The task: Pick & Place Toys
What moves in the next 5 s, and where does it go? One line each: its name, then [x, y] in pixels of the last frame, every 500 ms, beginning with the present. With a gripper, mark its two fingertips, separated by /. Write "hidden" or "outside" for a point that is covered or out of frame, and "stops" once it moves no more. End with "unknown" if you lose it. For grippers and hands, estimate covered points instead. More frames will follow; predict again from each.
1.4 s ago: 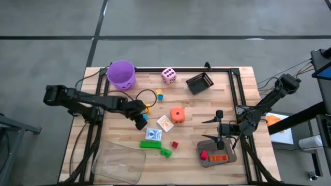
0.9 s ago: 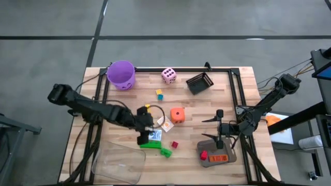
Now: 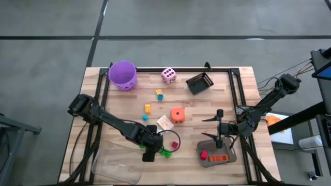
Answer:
long green toy brick: [151, 146] [151, 146] [151, 145] [151, 145] [151, 146] [151, 147] hidden hidden [171, 134] [180, 127] [190, 116]
robot's left gripper: [157, 141]/[156, 150] [157, 143]/[156, 151] [157, 135]/[156, 143] [163, 136]/[162, 144] [162, 140]/[161, 149] [159, 141]/[157, 149] [158, 139]/[157, 145] [158, 139]/[158, 141] [165, 133]/[164, 135] [188, 124]/[187, 127] [192, 115]/[192, 118]
robot's right gripper: [201, 132]/[202, 122] [201, 132]/[202, 121] [201, 132]/[202, 121] [201, 132]/[202, 121] [201, 132]/[202, 121] [201, 132]/[202, 121] [201, 131]/[202, 120] [201, 131]/[202, 120] [201, 131]/[202, 120] [200, 133]/[201, 122] [198, 125]/[200, 114]

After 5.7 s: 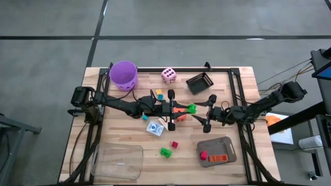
long green toy brick: [192, 108] [191, 106] [191, 108] [190, 110] [189, 119] [199, 137] [206, 145] [207, 147] stops
robot's left gripper: [191, 108]/[191, 110] [191, 107]/[191, 109] [191, 109]/[191, 112] [181, 105]/[180, 118] [156, 101]/[158, 112] [155, 102]/[157, 113] [155, 102]/[156, 113] [155, 102]/[156, 113] [155, 102]/[156, 113] [156, 108]/[157, 119] [159, 102]/[162, 113]
robot's right gripper: [191, 114]/[194, 104] [184, 112]/[186, 102] [183, 111]/[184, 106] [183, 113]/[184, 107] [184, 124]/[183, 119] [203, 142]/[202, 136] [214, 151]/[213, 146] [217, 154]/[217, 145] [210, 152]/[211, 139] [200, 141]/[201, 130] [204, 144]/[203, 133]

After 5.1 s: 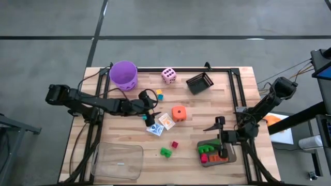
short green toy brick: [166, 152] [166, 152] [166, 152] [166, 152] [166, 152] [166, 152] [167, 151] [168, 149] [168, 149] [170, 147] [174, 144]
robot's left gripper: [158, 102]/[161, 112] [152, 110]/[154, 119] [163, 133]/[160, 144] [165, 142]/[161, 152] [166, 146]/[162, 156] [167, 146]/[163, 157] [167, 145]/[165, 152] [167, 145]/[165, 151] [167, 144]/[165, 150] [168, 142]/[166, 148] [173, 140]/[172, 146]

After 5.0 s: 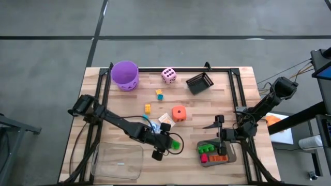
short green toy brick: [174, 144] [178, 135] [181, 127] [180, 126] [177, 125] [172, 124] [173, 126] [173, 126] [173, 126] [173, 125] [174, 130]
robot's left gripper: [173, 140]/[172, 146] [182, 128]/[181, 134] [181, 124]/[180, 130] [181, 123]/[181, 130] [175, 121]/[175, 127] [172, 122]/[172, 128] [172, 123]/[172, 129] [172, 122]/[172, 129] [172, 122]/[172, 129] [172, 122]/[172, 129] [170, 120]/[170, 131]
robot's right gripper: [203, 140]/[203, 129] [199, 138]/[200, 127] [190, 135]/[192, 125] [189, 138]/[190, 127] [187, 138]/[188, 127] [182, 131]/[183, 121] [179, 130]/[179, 120] [176, 133]/[175, 123] [172, 134]/[171, 124] [172, 130]/[172, 125] [174, 135]/[174, 129]

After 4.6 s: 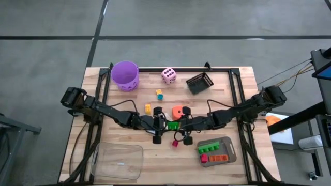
short green toy brick: [173, 125] [175, 131] [182, 136] [198, 137] [211, 146] [213, 151] [212, 152] [211, 153] stops
robot's left gripper: [172, 122]/[172, 129] [168, 118]/[167, 130] [157, 113]/[157, 125] [157, 114]/[157, 125] [157, 114]/[157, 125] [157, 113]/[157, 124] [157, 113]/[157, 124] [159, 112]/[159, 123] [159, 104]/[162, 113] [147, 98]/[153, 104] [146, 104]/[152, 108]
robot's right gripper: [172, 130]/[172, 125] [174, 135]/[174, 130] [183, 140]/[181, 134] [198, 142]/[197, 137] [214, 149]/[214, 144] [213, 155]/[213, 148] [211, 154]/[211, 142] [202, 152]/[203, 138] [208, 149]/[205, 135] [208, 146]/[205, 133] [207, 144]/[205, 131]

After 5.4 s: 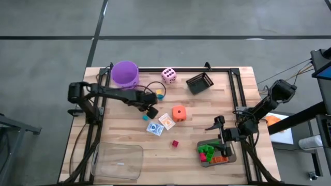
yellow toy brick: hidden hidden hidden [160, 101] [171, 113] [169, 114] [169, 114] [169, 115] [169, 116] [171, 121] [173, 128]
robot's left gripper: [144, 106]/[151, 111] [146, 107]/[151, 112] [147, 107]/[150, 110] [158, 99]/[161, 103] [171, 111]/[171, 116] [169, 113]/[169, 118] [169, 114]/[170, 119] [169, 114]/[170, 119] [169, 114]/[169, 120] [168, 113]/[168, 124] [165, 111]/[166, 123]
robot's right gripper: [207, 144]/[205, 131] [207, 144]/[205, 131] [207, 144]/[204, 131] [202, 142]/[201, 129] [190, 131]/[190, 119] [175, 122]/[175, 111] [170, 122]/[169, 111] [165, 122]/[165, 112] [165, 121]/[165, 116] [167, 124]/[166, 120] [175, 142]/[173, 138]

